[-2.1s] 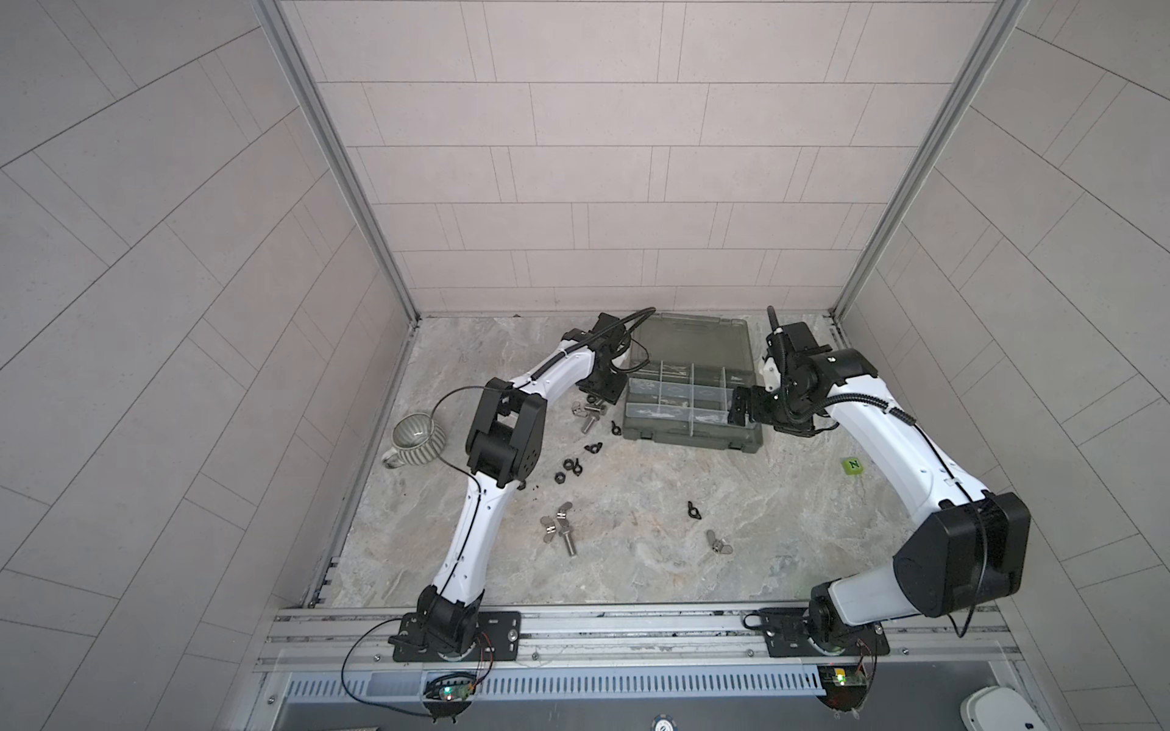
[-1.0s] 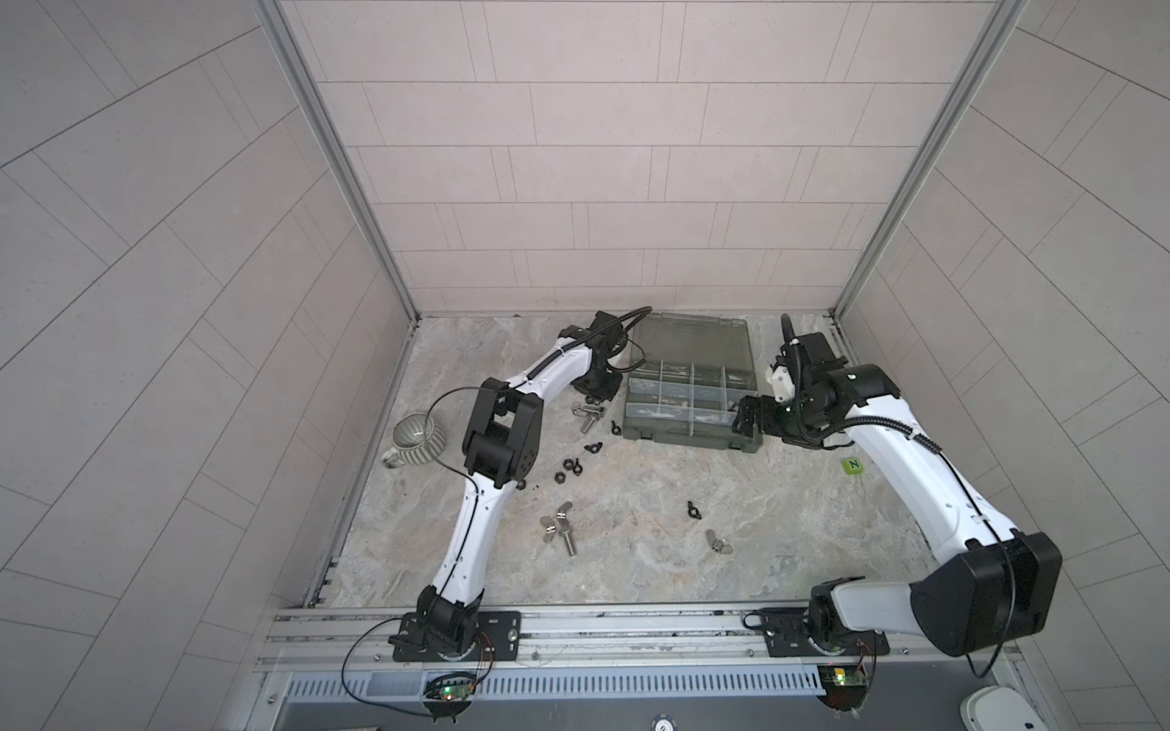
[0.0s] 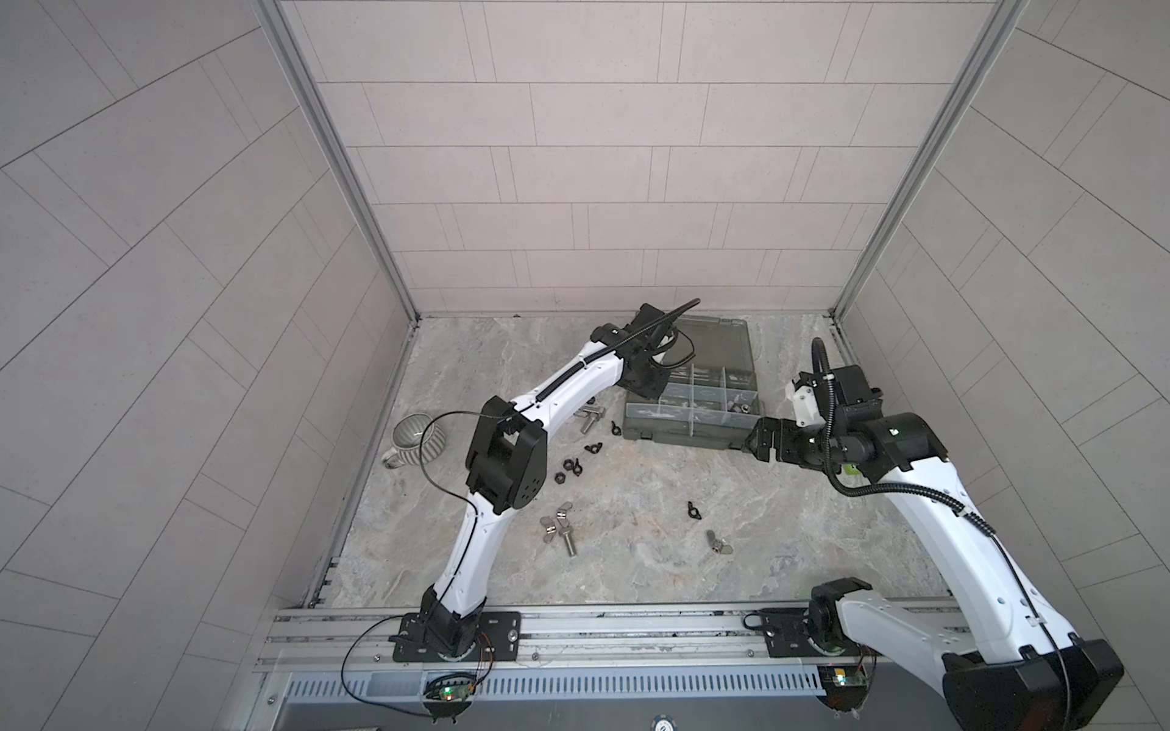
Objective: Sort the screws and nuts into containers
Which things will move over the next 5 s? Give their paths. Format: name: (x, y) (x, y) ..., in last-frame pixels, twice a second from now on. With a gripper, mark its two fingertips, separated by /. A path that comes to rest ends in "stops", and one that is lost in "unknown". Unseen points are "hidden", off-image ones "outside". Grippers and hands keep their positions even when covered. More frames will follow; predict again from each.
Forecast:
left gripper: (642, 397)/(653, 400) (640, 399)/(651, 403) (640, 393)/(654, 398) (634, 397)/(649, 402) (623, 389)/(638, 397) (578, 424)/(592, 430) (572, 424)/(589, 429) (578, 426)/(594, 431) (581, 426)/(592, 429) (581, 421)/(596, 426) (586, 413)/(601, 417)
right gripper: (750, 453)/(755, 435) (753, 456)/(759, 437) (753, 450)/(759, 431) (731, 413)/(739, 398) (713, 402)/(720, 387) (686, 410)/(693, 394) (671, 409)/(678, 393) (676, 408)/(684, 391) (693, 413)/(700, 397) (701, 419)/(708, 403) (706, 425)/(714, 408)

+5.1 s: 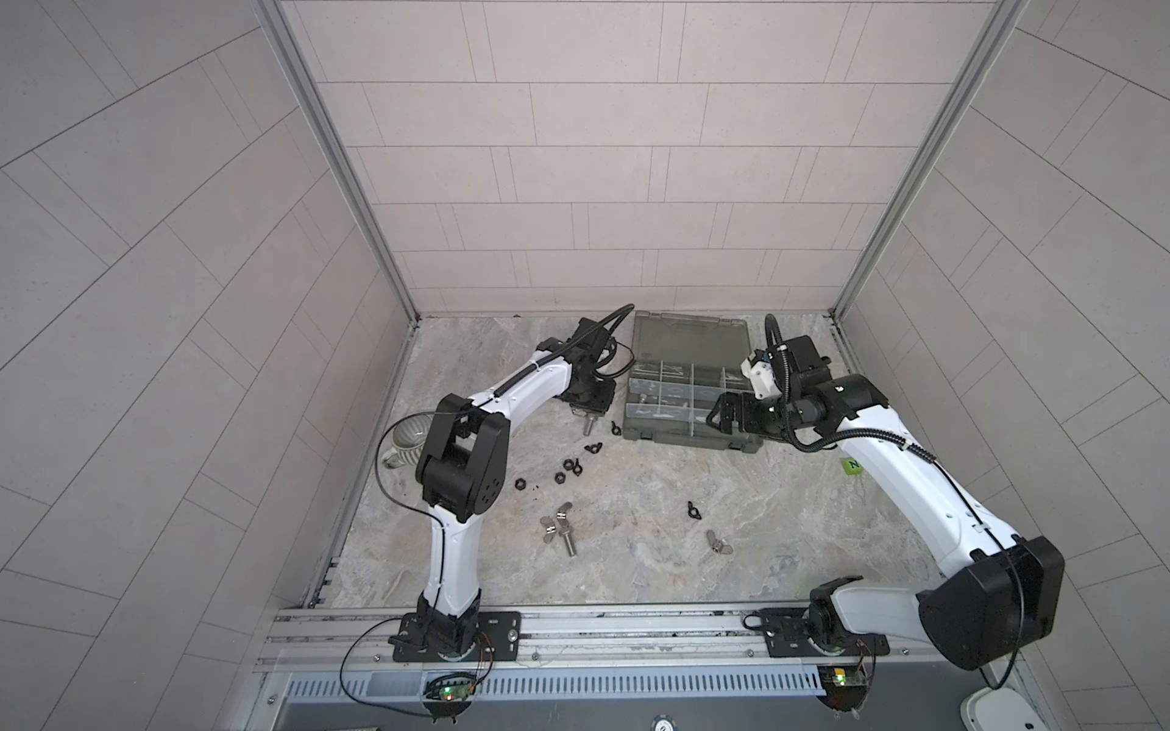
silver bolt 2: (589, 422) (589, 422) (589, 422) hidden hidden hidden hidden (639, 393) stops
left gripper: (587, 411)/(601, 415) (581, 422)/(598, 428) (583, 426)/(594, 429) (593, 409)/(604, 412) (603, 392)/(614, 395) (612, 375)/(623, 378) (637, 387)/(648, 390) (634, 391)/(646, 395) (623, 389)/(639, 394) (574, 389)/(590, 393) (577, 394)/(594, 396)
right gripper: (707, 426)/(715, 409) (709, 424)/(717, 408) (715, 422)/(722, 406) (717, 423)/(724, 407) (718, 425)/(726, 408) (720, 426)/(728, 409) (735, 425)/(742, 409) (740, 429)/(748, 413) (735, 427)/(743, 411) (709, 415)/(717, 398) (689, 406)/(697, 389)

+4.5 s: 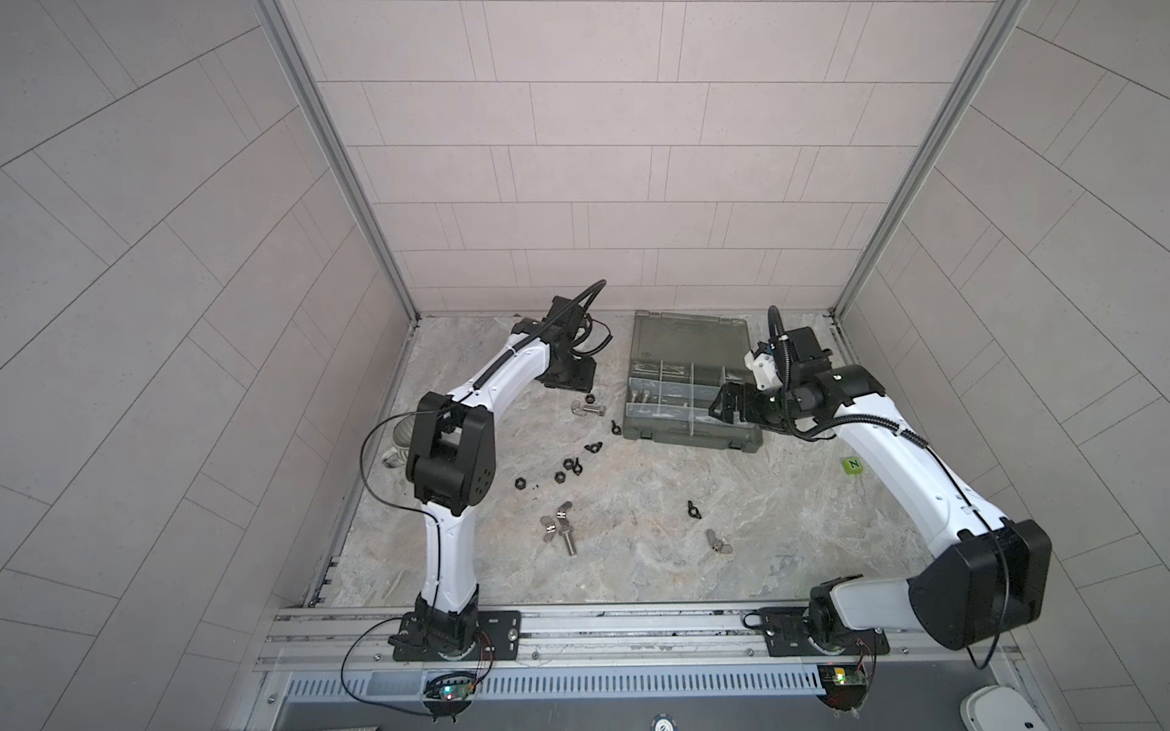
left gripper: (574, 389)/(590, 393) (577, 394)/(594, 396) (585, 390)/(601, 386) (589, 390)/(605, 383) (590, 396)/(606, 386) (588, 407)/(603, 397) (587, 417)/(601, 406) (589, 417)/(600, 408) (589, 418)/(598, 411) (599, 403)/(608, 397) (608, 388)/(619, 384)
right gripper: (709, 415)/(717, 398) (689, 406)/(697, 389) (697, 407)/(703, 389) (717, 419)/(720, 401) (735, 430)/(738, 412) (750, 436)/(753, 418) (763, 441)/(766, 422) (764, 442)/(768, 424) (762, 450)/(768, 431) (738, 440)/(744, 424) (714, 431)/(721, 416)

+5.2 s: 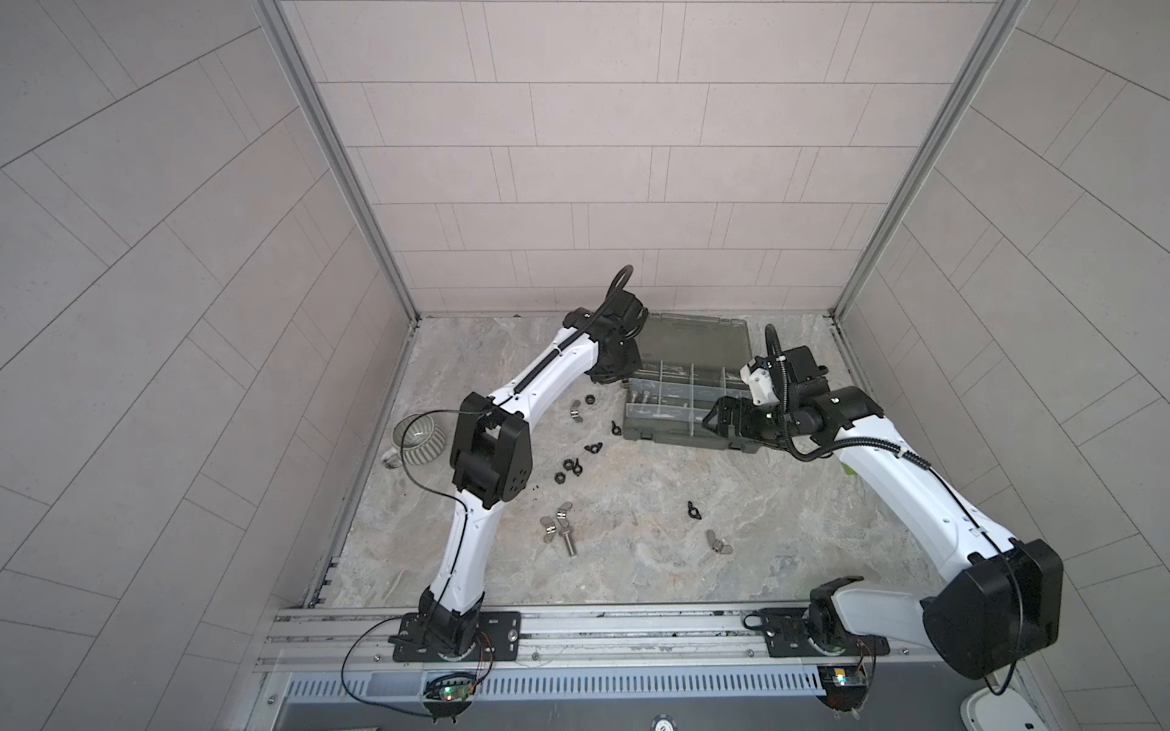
left gripper: (612, 382)/(623, 378) (626, 391)/(637, 387) (633, 390)/(648, 384) (647, 381)/(655, 372) (614, 412)/(620, 400) (595, 462)/(605, 453) (583, 515)/(599, 509) (573, 546)/(592, 541) (566, 556)/(585, 549) (565, 553)/(581, 546) (573, 543)/(590, 536)
right gripper: (704, 428)/(711, 413) (713, 429)/(720, 413) (723, 429)/(729, 413) (729, 429)/(734, 412) (724, 438)/(729, 420) (721, 456)/(726, 438) (719, 476)/(723, 458) (726, 493)/(729, 474) (734, 501)/(736, 482) stops

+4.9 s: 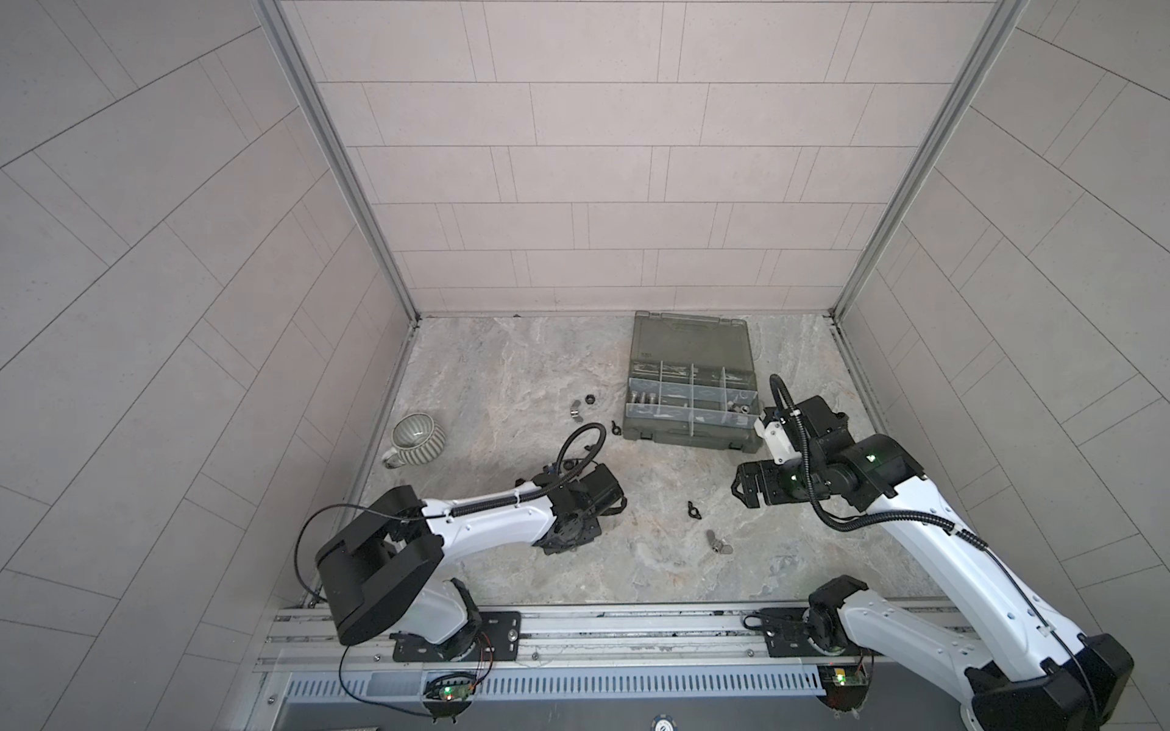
silver bolt 4: hidden (590, 523) (590, 523) (590, 523) hidden hidden hidden hidden hidden (633, 397) (637, 397)
left gripper: (569, 548)/(585, 541) (590, 523)/(609, 517) (589, 520)/(608, 516) (583, 538)/(600, 534) (590, 539)/(603, 535) (590, 534)/(601, 530) (603, 515)/(614, 514) (617, 438)/(628, 436) (622, 407)/(633, 405) (624, 397)/(639, 393) (633, 388)/(646, 375)
right gripper: (735, 499)/(737, 481) (737, 493)/(739, 475) (739, 493)/(741, 475) (741, 497)/(743, 479) (742, 501)/(744, 482) (742, 501)/(744, 482) (744, 499)/(746, 481) (732, 477)/(736, 459) (707, 440)/(713, 423) (694, 417)/(701, 401) (703, 421)/(708, 404)

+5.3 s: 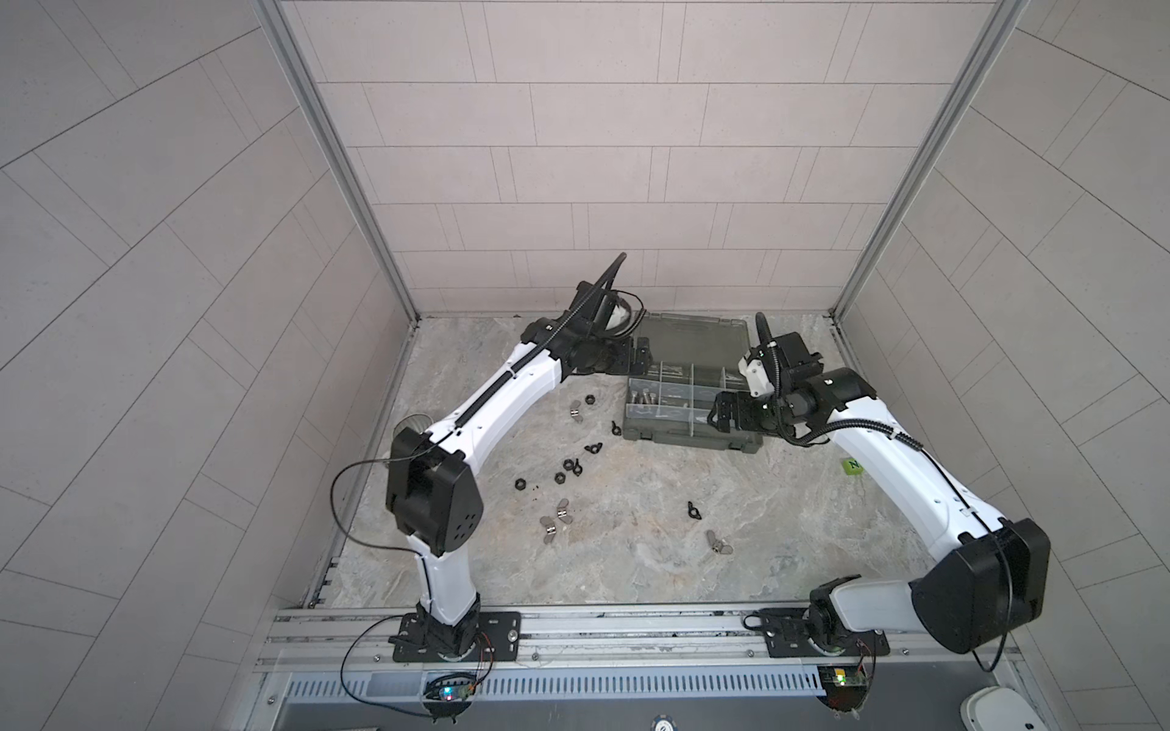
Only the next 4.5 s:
silver wing nut: (718, 543) (718, 543) (718, 543) (718, 543) (718, 543) (720, 544) (714, 519) (695, 451) (695, 404) (711, 397)
left gripper: (645, 375)/(647, 355) (615, 420)/(616, 397) (594, 455)/(597, 429) (591, 472)/(596, 448) (587, 490)/(594, 466) (603, 489)/(613, 467) (609, 460)/(619, 438) (613, 408)/(618, 386) (598, 386)/(600, 367) (592, 380)/(594, 362)
right gripper: (709, 426)/(715, 408) (722, 484)/(729, 471) (726, 523)/(735, 517) (719, 534)/(729, 533) (711, 545)/(724, 550) (713, 542)/(722, 546) (706, 517)/(716, 520) (688, 448)/(697, 451) (689, 402)/(698, 404) (706, 395)/(715, 397)

